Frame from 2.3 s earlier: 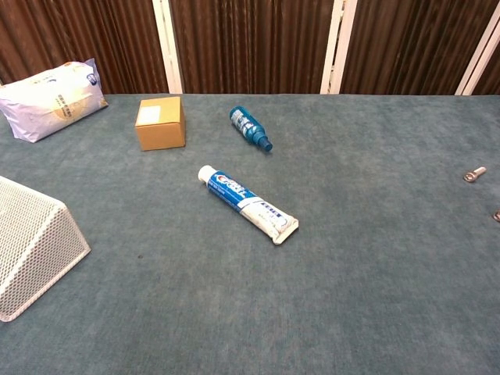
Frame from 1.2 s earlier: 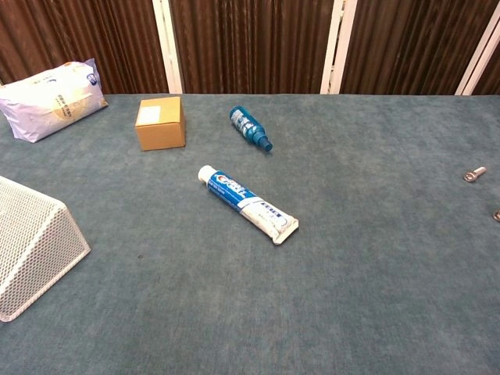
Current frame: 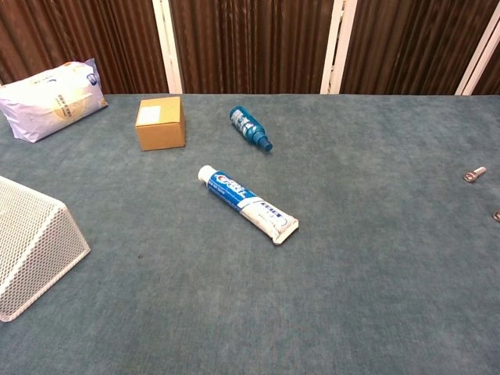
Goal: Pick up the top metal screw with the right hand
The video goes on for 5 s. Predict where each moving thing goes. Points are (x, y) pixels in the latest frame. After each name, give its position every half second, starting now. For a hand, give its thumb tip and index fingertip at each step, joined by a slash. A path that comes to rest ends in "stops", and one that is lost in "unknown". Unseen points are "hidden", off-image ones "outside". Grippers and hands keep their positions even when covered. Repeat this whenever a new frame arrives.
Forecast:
right robot hand: outside (498, 200)/(497, 159) (498, 204)/(494, 163) (498, 194)/(491, 150) (498, 184)/(489, 138) (498, 191)/(482, 148) (498, 190)/(481, 147) (498, 183)/(487, 139) outside (498, 170)/(489, 157) (497, 178)/(481, 164)

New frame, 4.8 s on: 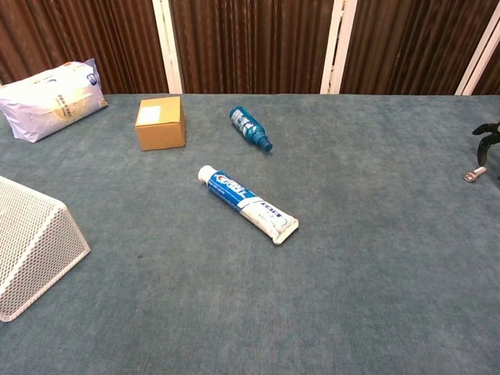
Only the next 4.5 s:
silver metal screw: (474, 174) (475, 175) (479, 178) (481, 181) (483, 182) (484, 182) (484, 173) (490, 174) stops
right robot hand: (498, 178)/(482, 164) (496, 179)/(481, 166) (498, 184)/(490, 173) (495, 186)/(489, 176) (495, 187)/(492, 177) (495, 187)/(493, 177) (498, 170)/(494, 163) (498, 167)/(498, 161) (498, 170)/(494, 164) (498, 171)/(485, 163)

